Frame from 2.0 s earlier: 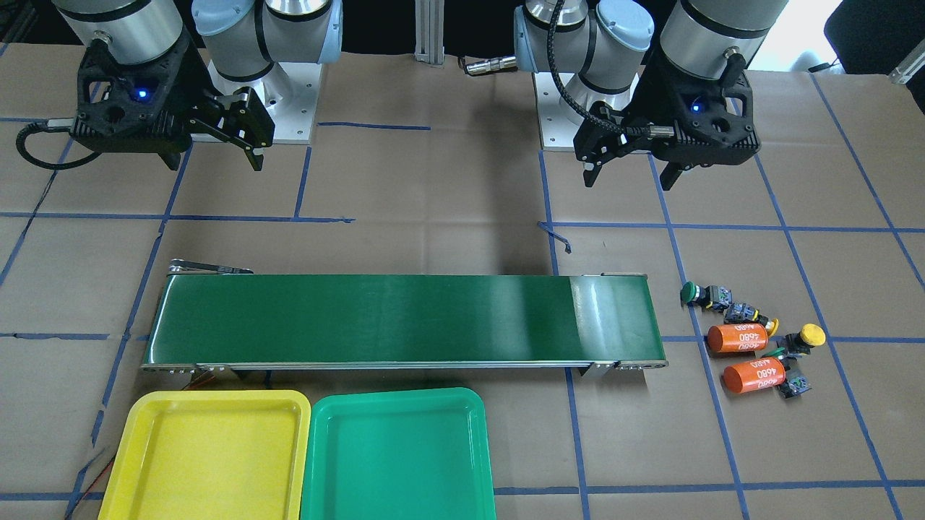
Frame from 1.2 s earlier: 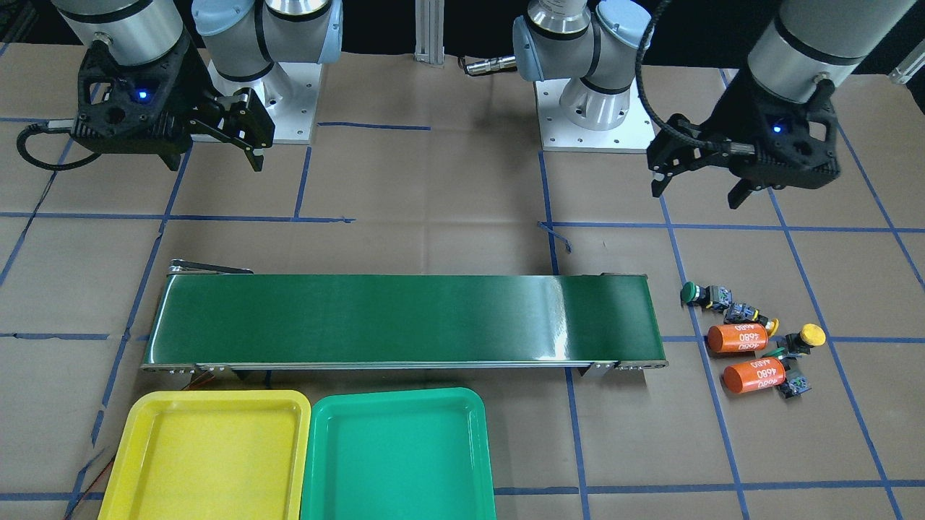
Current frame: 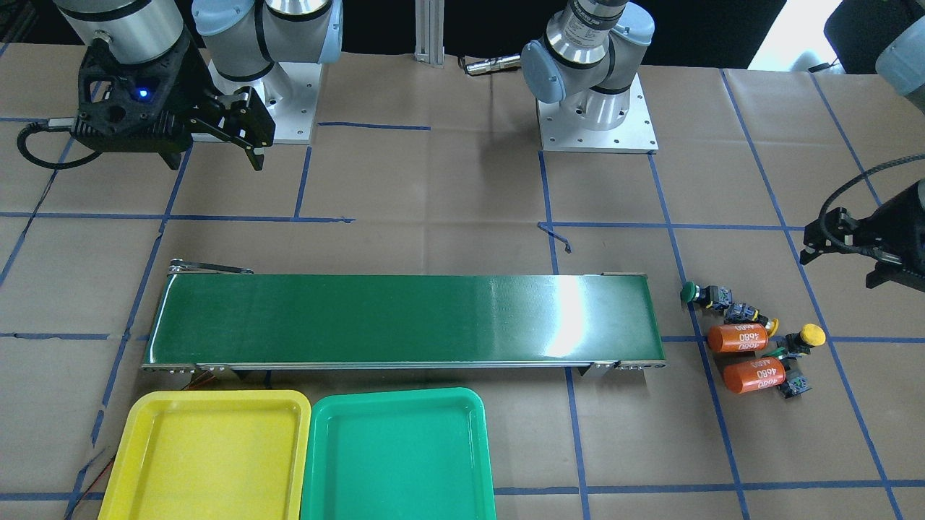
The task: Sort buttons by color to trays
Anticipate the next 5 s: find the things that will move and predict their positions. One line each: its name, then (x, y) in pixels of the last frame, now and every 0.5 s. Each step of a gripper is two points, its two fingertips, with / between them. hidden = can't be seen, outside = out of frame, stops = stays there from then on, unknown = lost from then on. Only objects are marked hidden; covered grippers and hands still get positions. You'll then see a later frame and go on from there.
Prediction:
yellow push button: (801, 341) (801, 341) (801, 341) (801, 341) (801, 341) (801, 341) (779, 320) (757, 298) (675, 288) (628, 293) (615, 297)
robot's left gripper: (862, 283)/(802, 261) (864, 321)/(810, 297) (843, 346)/(792, 323) (824, 353)/(781, 333) (815, 351)/(785, 337) (816, 350)/(791, 339) (813, 336)/(792, 327) (758, 305)/(736, 295) (678, 291)/(654, 285) (644, 291)/(620, 287) (634, 293)/(611, 289)
robot's right gripper: (257, 166)/(182, 165) (257, 166)/(182, 165) (257, 167)/(181, 166) (257, 167)/(181, 166) (257, 167)/(181, 166) (258, 165)/(181, 166) (261, 163)/(184, 174) (268, 160)/(198, 192) (295, 155)/(258, 209) (302, 183)/(283, 240) (317, 184)/(307, 241)

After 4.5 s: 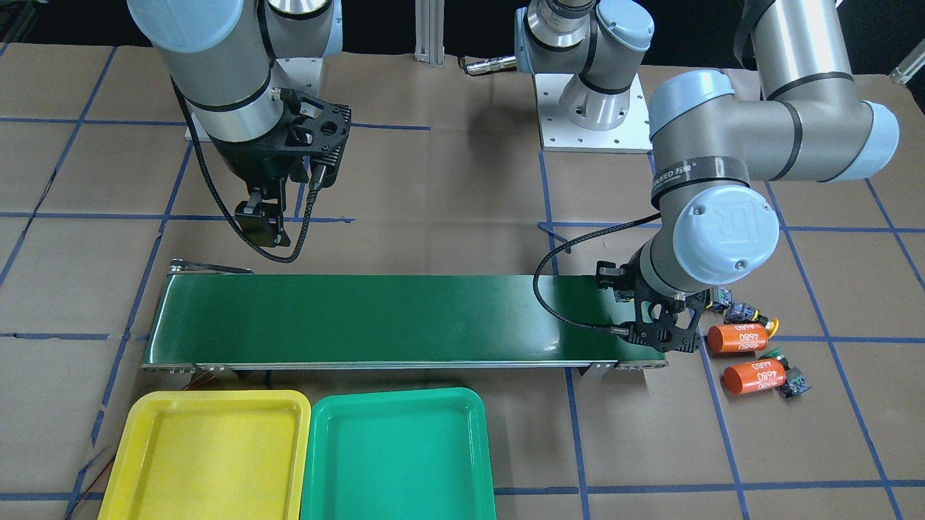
yellow push button: (626, 293) (615, 298) (588, 305) (571, 308) (562, 308) (554, 309) (531, 310) (500, 312) (469, 313) (438, 313) (407, 313)
robot's left gripper: (644, 291)/(619, 287) (634, 293)/(611, 289) (612, 300)/(588, 295) (591, 305)/(568, 300) (600, 307)/(559, 298) (613, 309)/(561, 299) (688, 307)/(629, 298) (764, 303)/(711, 285) (778, 312)/(733, 284) (779, 336)/(744, 296) (765, 358)/(743, 314)
robot's right gripper: (302, 183)/(284, 241) (317, 184)/(307, 241) (323, 182)/(320, 239) (328, 186)/(326, 242) (327, 187)/(325, 243) (326, 187)/(324, 243) (326, 188)/(324, 243) (326, 187)/(324, 243) (325, 197)/(322, 253) (350, 237)/(341, 289) (393, 280)/(386, 330)

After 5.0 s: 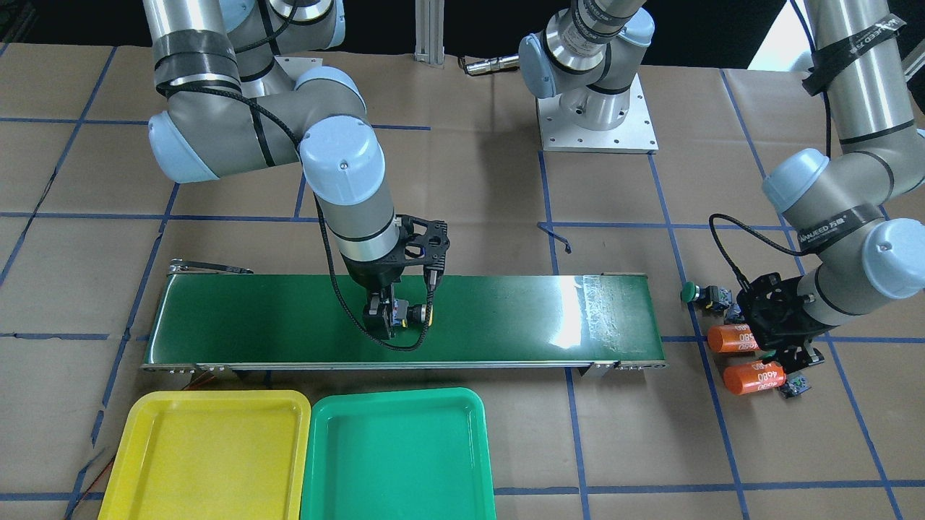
yellow push button: (406, 313) (376, 313) (346, 313) (313, 327) (273, 369) (234, 411) (228, 439) (233, 446) stops
orange cylinder: (737, 338) (741, 341) (746, 343) (730, 339) (674, 320) (617, 301) (577, 299) (548, 305) (518, 310) (488, 314) (457, 314)
robot's left gripper: (764, 358)/(742, 315) (746, 360)/(729, 320) (745, 359)/(733, 330) (742, 353)/(731, 326) (660, 328)/(654, 301) (603, 310)/(599, 283) (641, 318)/(626, 271) (709, 315)/(696, 265) (725, 306)/(726, 259) (708, 311)/(712, 268) (704, 316)/(707, 279)
robot's right gripper: (394, 281)/(387, 331) (382, 288)/(376, 337) (340, 292)/(331, 331) (312, 304)/(307, 326) (250, 327)/(246, 351) (205, 398)/(200, 424) (225, 429)/(217, 466) (232, 371)/(214, 433) (294, 259)/(278, 318) (322, 211)/(310, 269) (331, 210)/(321, 267)

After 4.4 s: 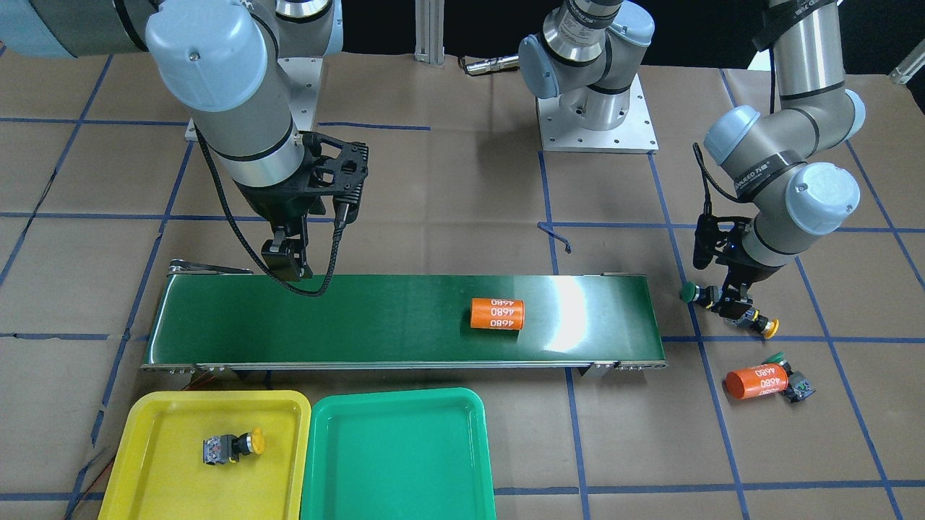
orange cylinder: (497, 313) (466, 314) (435, 315) (403, 315) (372, 315) (339, 315) (307, 315) (274, 315) (241, 315) (208, 315) (171, 317)
green push button: (705, 296) (707, 294) (710, 293) (700, 291) (665, 289) (633, 298) (600, 307) (570, 310) (541, 309) (512, 309) (482, 309)
robot's left gripper: (714, 309)/(717, 265) (704, 315)/(707, 275) (707, 312)/(708, 289) (715, 301)/(713, 281) (673, 303)/(669, 282) (618, 307)/(614, 285) (623, 320)/(617, 293) (692, 328)/(675, 278) (737, 321)/(726, 273) (744, 324)/(747, 279) (740, 331)/(747, 289)
robot's right gripper: (318, 216)/(305, 274) (329, 210)/(318, 267) (333, 210)/(324, 266) (334, 213)/(325, 270) (335, 215)/(325, 271) (335, 215)/(325, 271) (335, 216)/(325, 272) (340, 216)/(330, 272) (383, 234)/(376, 287) (434, 258)/(427, 308) (465, 267)/(460, 316)

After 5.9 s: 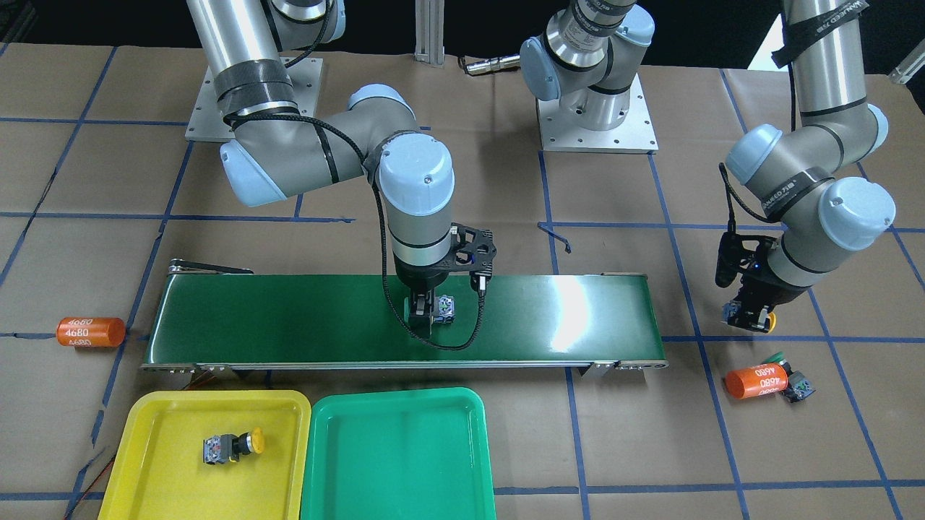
green push button: (431, 309) (394, 316) (357, 322) (337, 350) (350, 425) (372, 446) (394, 466) (402, 474) stops
yellow push button: (750, 315) (699, 312) (649, 310) (606, 308) (581, 309) (552, 309) (524, 309) (494, 309) (463, 309) (433, 309) (401, 309)
orange cylinder: (756, 380) (756, 380) (756, 380) (756, 380) (756, 380) (756, 382) (756, 384) (725, 367) (677, 340) (632, 318) (596, 309)
robot's left gripper: (730, 323)/(732, 307) (688, 314)/(687, 296) (633, 315)/(629, 297) (621, 327)/(613, 290) (693, 352)/(669, 300) (782, 394)/(747, 343) (770, 416)/(741, 368) (757, 408)/(738, 373) (730, 375)/(718, 346) (620, 331)/(614, 304) (604, 327)/(599, 289)
robot's right gripper: (428, 283)/(424, 331) (398, 292)/(392, 333) (362, 309)/(359, 331) (321, 336)/(316, 360) (341, 415)/(337, 441) (390, 426)/(388, 462) (373, 355)/(368, 416) (350, 256)/(343, 315) (364, 242)/(354, 297) (398, 263)/(389, 316) (405, 275)/(400, 326)

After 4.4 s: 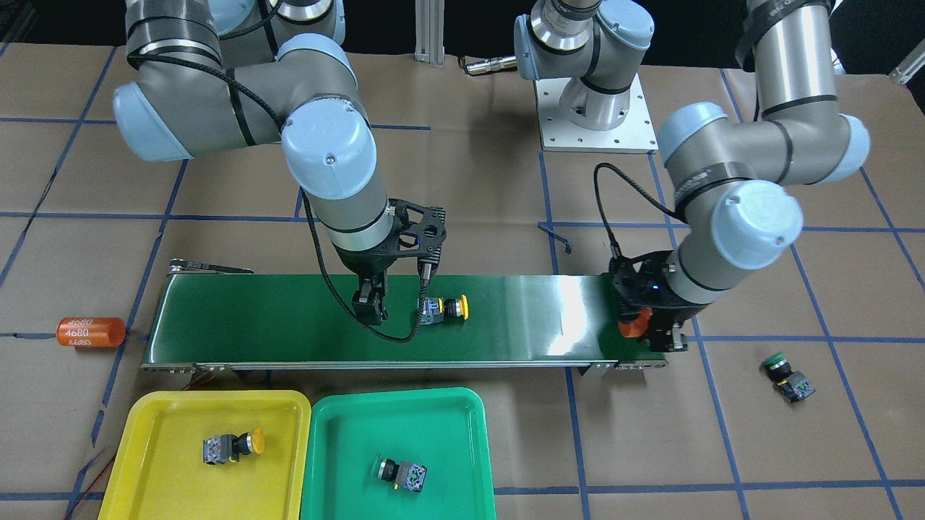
yellow push button: (442, 309) (410, 309) (378, 309) (345, 309) (311, 309) (264, 339) (241, 383) (231, 435) (222, 486) (218, 506) (218, 506)
orange cylinder: (643, 321) (607, 312) (573, 307) (543, 309) (514, 312) (483, 312) (451, 312) (418, 312) (385, 312) (353, 312) (322, 312)
green push button: (788, 377) (788, 377) (788, 377) (788, 377) (788, 377) (788, 377) (782, 369) (772, 357) (762, 344) (705, 325) (619, 301)
robot's left gripper: (645, 340)/(638, 312) (601, 324)/(596, 294) (641, 338)/(630, 286) (708, 358)/(706, 304) (757, 378)/(766, 328) (776, 386)/(789, 340) (778, 390)/(789, 348) (781, 389)/(789, 361) (777, 373)/(780, 353) (708, 327)/(705, 304) (629, 312)/(621, 290)
robot's right gripper: (390, 259)/(380, 313) (406, 270)/(398, 322) (393, 277)/(391, 327) (357, 287)/(354, 328) (315, 302)/(313, 320) (261, 326)/(258, 345) (230, 415)/(226, 438) (217, 483)/(214, 507) (208, 450)/(198, 512) (227, 345)/(215, 410) (295, 240)/(281, 295)

